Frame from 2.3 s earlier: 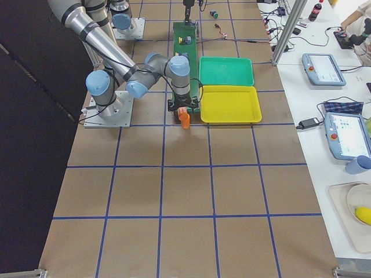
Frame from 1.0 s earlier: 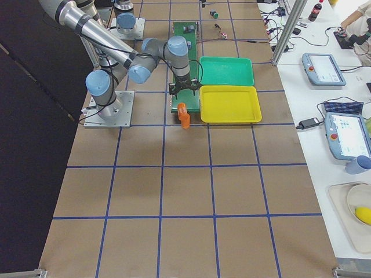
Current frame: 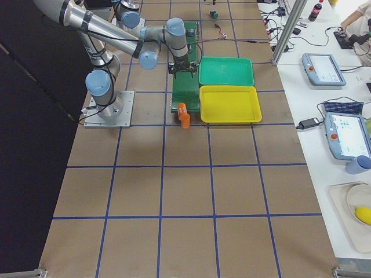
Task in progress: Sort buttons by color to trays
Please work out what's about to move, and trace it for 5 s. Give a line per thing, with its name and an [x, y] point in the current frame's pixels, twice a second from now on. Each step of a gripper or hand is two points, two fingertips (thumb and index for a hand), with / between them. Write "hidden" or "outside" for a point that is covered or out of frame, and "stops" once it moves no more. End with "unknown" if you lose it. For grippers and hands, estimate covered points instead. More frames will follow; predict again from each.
yellow push button: [185, 49] [185, 50] [184, 57] [183, 66] [182, 74] [182, 76] [182, 78] [184, 80] [188, 81] [194, 84] [204, 89]
yellow push button: [189, 32] [188, 34] [188, 36] [188, 38] [188, 39] [188, 41] [188, 43] hidden hidden hidden hidden
green push button: [214, 14] [214, 14] [214, 14] [214, 14] [214, 14] [212, 11] [210, 8] [204, 11] [195, 15] [190, 19] [188, 22]
robot's left gripper: [205, 4]/[213, 7] [207, 6]/[217, 7] [208, 10]/[219, 10] [208, 13]/[219, 13] [207, 16]/[217, 16] [210, 16]/[214, 16] [208, 12]/[212, 12] [200, 13]/[202, 14] [193, 17]/[195, 18] [186, 21]/[187, 22] [185, 20]/[186, 22]
robot's right gripper: [177, 79]/[192, 78] [178, 75]/[191, 80] [179, 74]/[185, 84] [180, 74]/[180, 85] [181, 73]/[181, 85] [181, 74]/[182, 86] [182, 76]/[183, 87] [182, 78]/[183, 88] [184, 82]/[185, 86] [202, 84]/[202, 87] [221, 91]/[222, 95]

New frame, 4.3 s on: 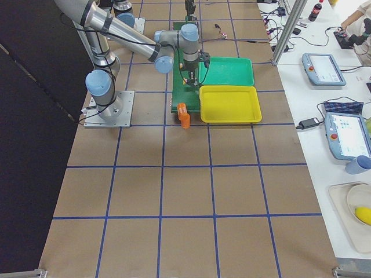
yellow push button: [190, 82] [200, 87] [210, 92] [219, 96] stops
yellow push button: hidden hidden hidden [185, 72] [185, 74] [185, 76] [192, 77] [199, 79] [206, 80] [213, 93] [220, 107]
green push button: [190, 18] [189, 21] [187, 24] [186, 27] hidden hidden hidden hidden hidden hidden [186, 38]
robot's left gripper: [188, 20]/[190, 21] [185, 21]/[186, 22] [186, 17]/[188, 20] [192, 3]/[195, 8] outside outside outside outside outside outside outside
robot's right gripper: [191, 81]/[192, 85] [215, 88]/[215, 92] [222, 92]/[223, 97] [217, 85]/[220, 96] [203, 78]/[204, 89] [192, 72]/[192, 83] [188, 73]/[188, 83] [189, 77]/[189, 82] [207, 78]/[207, 83] [223, 94]/[224, 100] [222, 97]/[225, 107]

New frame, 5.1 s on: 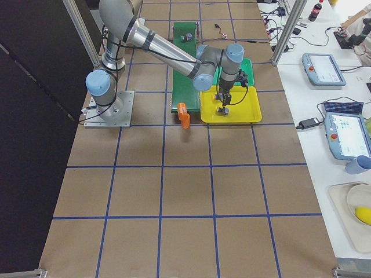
green push button: [186, 38] hidden hidden hidden hidden [189, 78] [194, 75] [206, 76] [220, 78] [224, 79] [224, 79]
robot's right gripper: [221, 95]/[224, 106] [207, 85]/[210, 97] [190, 83]/[191, 95] [191, 77]/[192, 88] [190, 69]/[191, 80] [188, 72]/[190, 81] [191, 75]/[192, 80] [213, 68]/[214, 73] [224, 66]/[225, 71] [222, 62]/[225, 73] [212, 66]/[216, 77]

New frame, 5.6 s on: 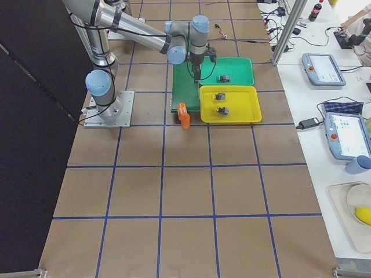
green push button: hidden hidden hidden [187, 64] [187, 66] [187, 69] [187, 70] [187, 72] [187, 74] stops
person's hand: [343, 28]/[340, 29] [343, 28]/[340, 29] [343, 28]/[340, 27] [343, 27]/[340, 25] [346, 23]/[343, 21] [351, 19]/[348, 18] stops
robot's right gripper: [189, 75]/[191, 85] [187, 76]/[188, 87] [190, 74]/[191, 84] [190, 74]/[192, 85] [191, 70]/[193, 80] [189, 69]/[190, 80] [188, 68]/[189, 79] [185, 65]/[186, 75] [185, 67]/[186, 77] [187, 72]/[188, 82] [189, 75]/[190, 80]

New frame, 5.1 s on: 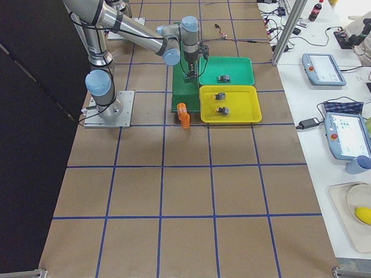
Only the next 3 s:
green push button: [190, 75] [200, 74] [210, 72] [219, 71] stops
person's hand: [351, 19]/[348, 18] [352, 20]/[349, 19] [353, 21]/[349, 19] [352, 22]/[349, 20] [346, 26]/[343, 26] [343, 28]/[340, 29] [343, 28]/[340, 29]
robot's right gripper: [192, 74]/[192, 79] [213, 65]/[214, 70] [224, 61]/[225, 66] [223, 53]/[226, 63] [216, 35]/[219, 46] [205, 29]/[207, 40] [202, 33]/[203, 44]

